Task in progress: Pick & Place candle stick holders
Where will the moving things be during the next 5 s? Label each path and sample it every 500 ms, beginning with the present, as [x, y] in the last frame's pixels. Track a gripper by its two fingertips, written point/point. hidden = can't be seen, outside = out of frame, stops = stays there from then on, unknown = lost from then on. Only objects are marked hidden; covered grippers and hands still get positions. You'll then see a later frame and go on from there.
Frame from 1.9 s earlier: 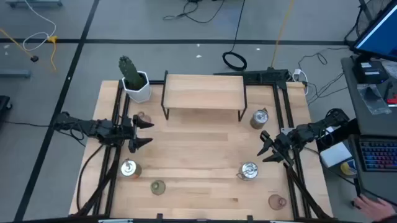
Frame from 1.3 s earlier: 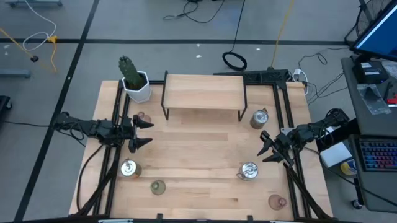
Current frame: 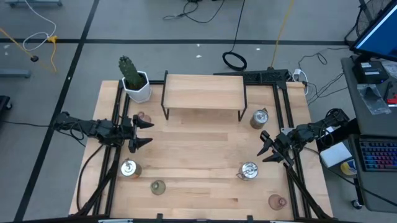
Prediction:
robot's left gripper: [154, 126]/[153, 140] [154, 126]/[153, 140] [154, 126]/[153, 140] [150, 119]/[146, 129] [144, 113]/[136, 123] [148, 118]/[141, 130] [147, 119]/[144, 131] [143, 122]/[143, 132] stops
robot's right gripper: [260, 163]/[256, 158] [260, 163]/[256, 158] [263, 160]/[259, 155] [268, 139]/[264, 134] [273, 129]/[269, 125] [263, 116]/[263, 111] [255, 114]/[256, 112] [249, 120]/[249, 120] [257, 118]/[257, 118] [270, 117]/[270, 116] [270, 114]/[278, 113]

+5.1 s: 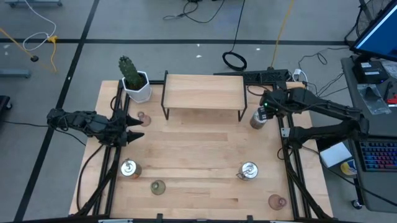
robot's right gripper: [270, 113]/[279, 112] [269, 113]/[279, 113] [266, 116]/[275, 117] [268, 118]/[276, 119] [269, 119]/[275, 120] [269, 121]/[273, 121] [267, 122]/[270, 123] [271, 124]/[271, 124] [273, 123]/[273, 123] [273, 124]/[273, 124] [276, 126]/[276, 126]

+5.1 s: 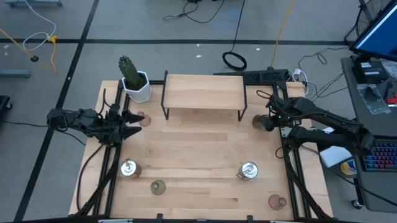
glass candle holder with metal lid: [264, 122] [259, 119] [259, 119] [260, 120] [262, 122] [262, 122] [261, 120] [259, 119] [258, 119] [257, 122] [256, 124]
robot's left gripper: [146, 118]/[143, 128] [146, 118]/[143, 128] [146, 118]/[143, 128] [146, 118]/[143, 128] [146, 118]/[143, 128] [146, 118]/[143, 128] [146, 119]/[143, 128] [146, 118]/[143, 128] [146, 118]/[143, 128] [145, 115]/[144, 124] [149, 113]/[150, 122]
robot's right gripper: [275, 125]/[275, 125] [269, 121]/[269, 121] [265, 116]/[265, 116] [267, 116]/[267, 116] [266, 115]/[267, 115] [267, 118]/[273, 119] [265, 120]/[270, 121] [268, 120]/[268, 120] [270, 120]/[270, 120] [267, 117]/[267, 117] [263, 120]/[263, 120]

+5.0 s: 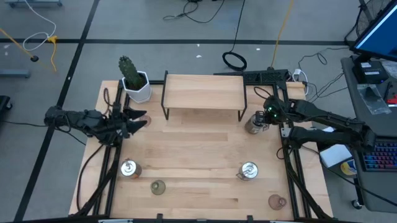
glass candle holder with metal lid: [256, 124] [241, 129] [226, 135] [216, 139] [211, 141] [206, 143] [205, 144] [202, 144] [202, 144] [202, 144] [200, 139]
robot's left gripper: [149, 113]/[150, 122] [164, 118]/[168, 129] [175, 120]/[179, 133] [176, 120]/[181, 132] [179, 124]/[181, 137] [194, 135]/[196, 152] [201, 138]/[203, 154] [203, 135]/[205, 151] [205, 137]/[207, 152] [204, 137]/[208, 150] [202, 139]/[205, 152]
robot's right gripper: [263, 120]/[263, 120] [253, 126]/[253, 126] [233, 129]/[233, 129] [222, 133]/[222, 133] [219, 132]/[219, 132] [214, 135]/[214, 135] [214, 136]/[214, 136] [211, 136]/[211, 136] stops

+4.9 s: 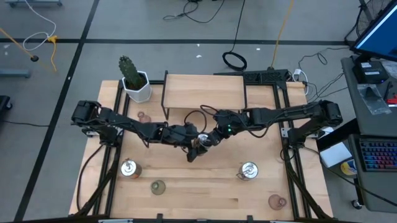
glass candle holder with metal lid: [202, 144] [193, 120] [183, 96] [178, 76] [183, 75] [190, 74] [194, 75] stops
robot's left gripper: [204, 138]/[207, 151] [192, 133]/[197, 146] [172, 91]/[185, 100] [173, 73]/[187, 77] [178, 72]/[192, 75] [183, 71]/[196, 75] [192, 70]/[206, 75] [189, 73]/[203, 76] [190, 74]/[204, 77] stops
robot's right gripper: [209, 137]/[210, 137] [207, 135]/[209, 133] [209, 133]/[209, 132] [225, 126]/[225, 126] [231, 128]/[231, 128] stops

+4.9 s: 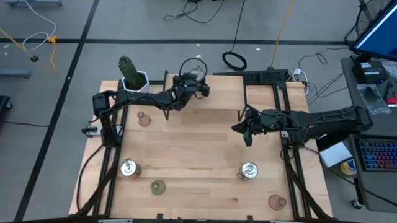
robot's left gripper: [191, 74]/[205, 79] [191, 74]/[205, 79] [188, 70]/[203, 76] [186, 62]/[202, 69] [193, 102]/[201, 117] [193, 120]/[201, 136] [196, 123]/[204, 138] stops
robot's right gripper: [232, 128]/[232, 128] [232, 128]/[232, 128] [232, 128]/[232, 128] [232, 129]/[232, 128] [237, 144]/[237, 144] [255, 158]/[255, 158] [257, 161]/[257, 161] [264, 154]/[264, 154] [266, 161]/[266, 161] [264, 162]/[266, 160] [257, 160]/[263, 156]

